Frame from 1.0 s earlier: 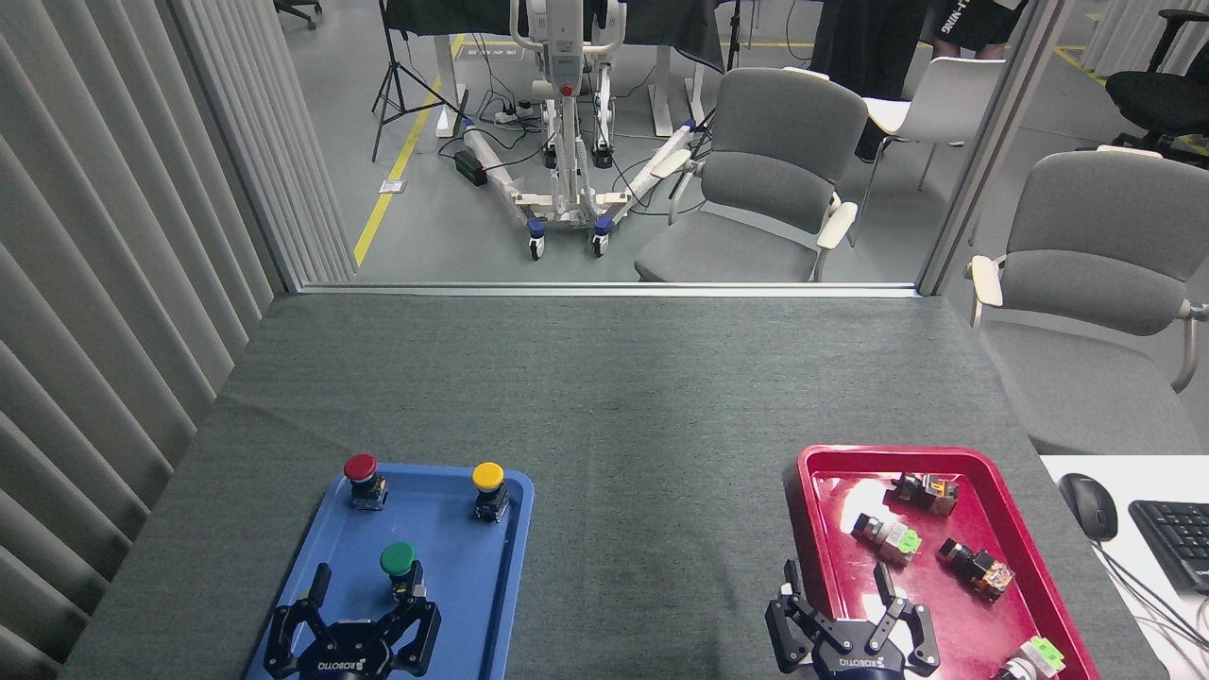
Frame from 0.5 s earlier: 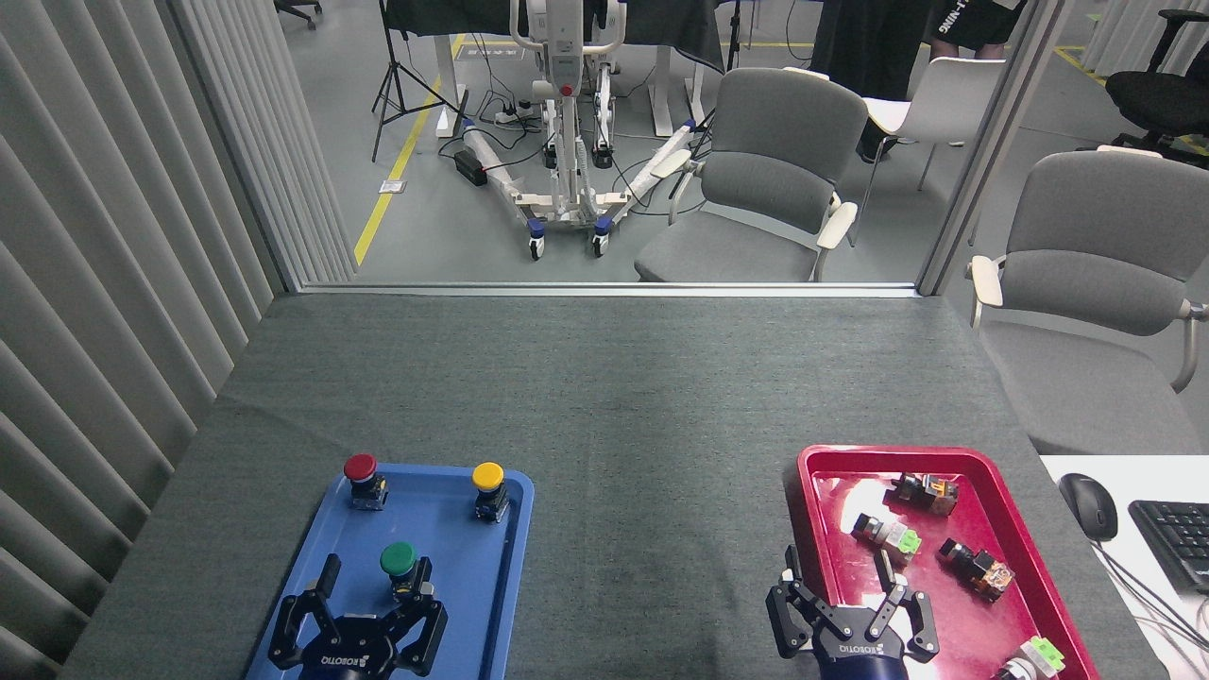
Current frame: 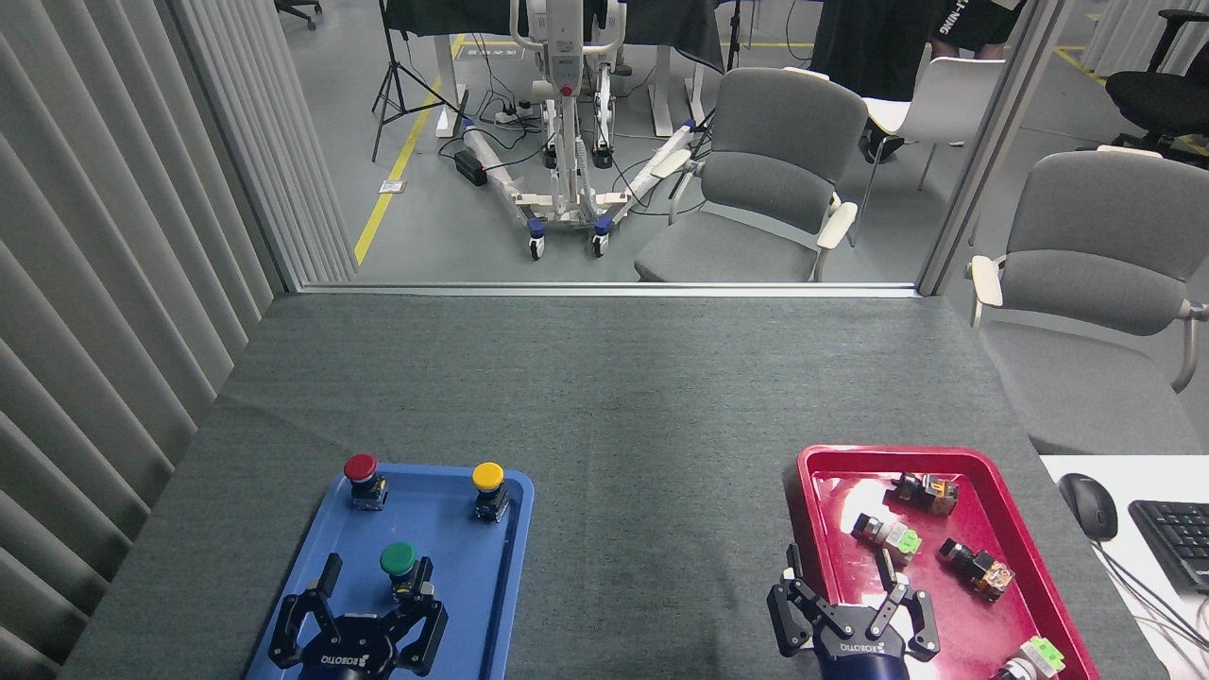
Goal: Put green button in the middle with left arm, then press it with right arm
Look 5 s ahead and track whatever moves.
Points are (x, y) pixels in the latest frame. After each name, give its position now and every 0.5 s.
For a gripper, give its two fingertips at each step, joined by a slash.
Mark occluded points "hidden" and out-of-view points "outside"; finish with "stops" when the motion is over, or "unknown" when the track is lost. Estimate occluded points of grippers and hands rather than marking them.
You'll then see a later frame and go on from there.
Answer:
green push button: (400, 572) (400, 572) (400, 572) (400, 572) (400, 572) (420, 562) (521, 541) (658, 573) (669, 587) stops
robot's left gripper: (339, 551)/(422, 554) (327, 557)/(411, 559) (320, 579)/(401, 576) (346, 580)/(423, 577) (374, 562)/(440, 560) (407, 551)/(407, 551) (565, 494)/(565, 494) (668, 551)/(668, 551) (647, 552)/(711, 593) (425, 540)/(502, 560) (320, 557)/(399, 568)
robot's right gripper: (877, 548)/(794, 546) (870, 546)/(788, 543) (856, 534)/(773, 536) (866, 540)/(784, 534) (870, 543)/(789, 537) (858, 546)/(778, 542) (854, 548)/(773, 549) (862, 549)/(781, 550) (864, 547)/(783, 548) (773, 520)/(748, 523) (666, 535)/(663, 536)

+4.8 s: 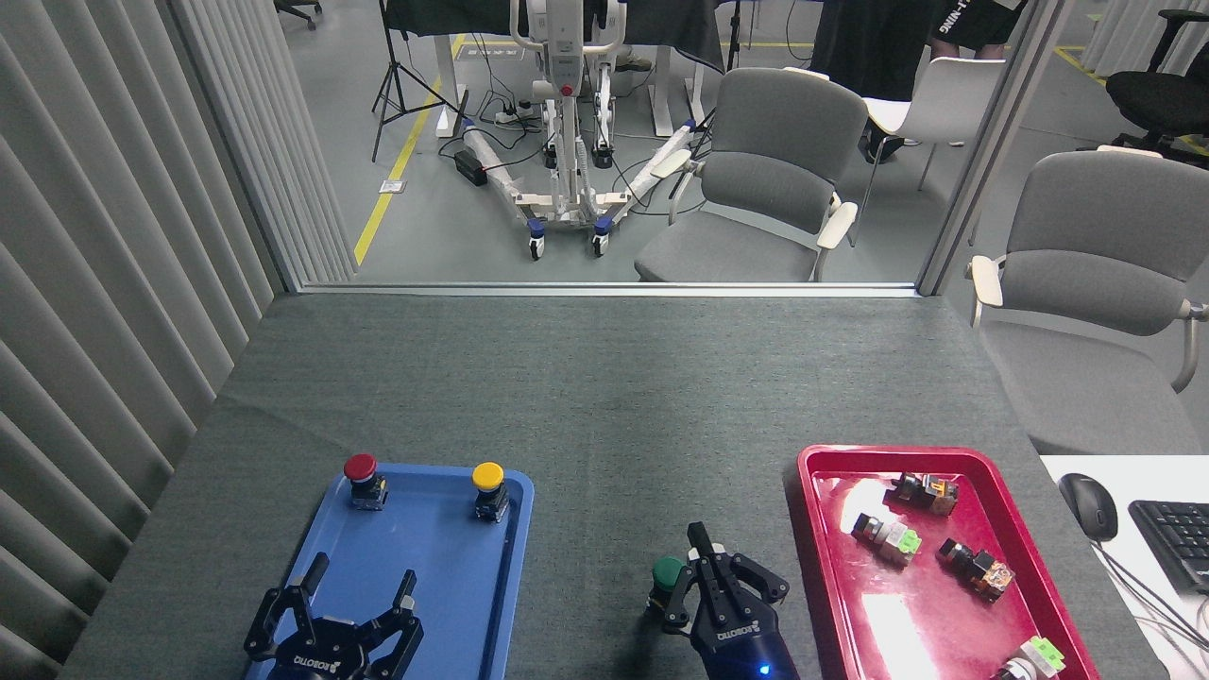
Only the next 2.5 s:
robot's left gripper: (327, 549)/(407, 565) (312, 555)/(390, 562) (311, 553)/(388, 560) (309, 553)/(386, 560) (303, 554)/(380, 560) (298, 556)/(375, 560)
robot's right gripper: (694, 524)/(693, 525) (666, 558)/(662, 559) (720, 533)/(643, 549) (845, 530)/(765, 528) (889, 572)/(807, 566) (878, 562)/(795, 564)

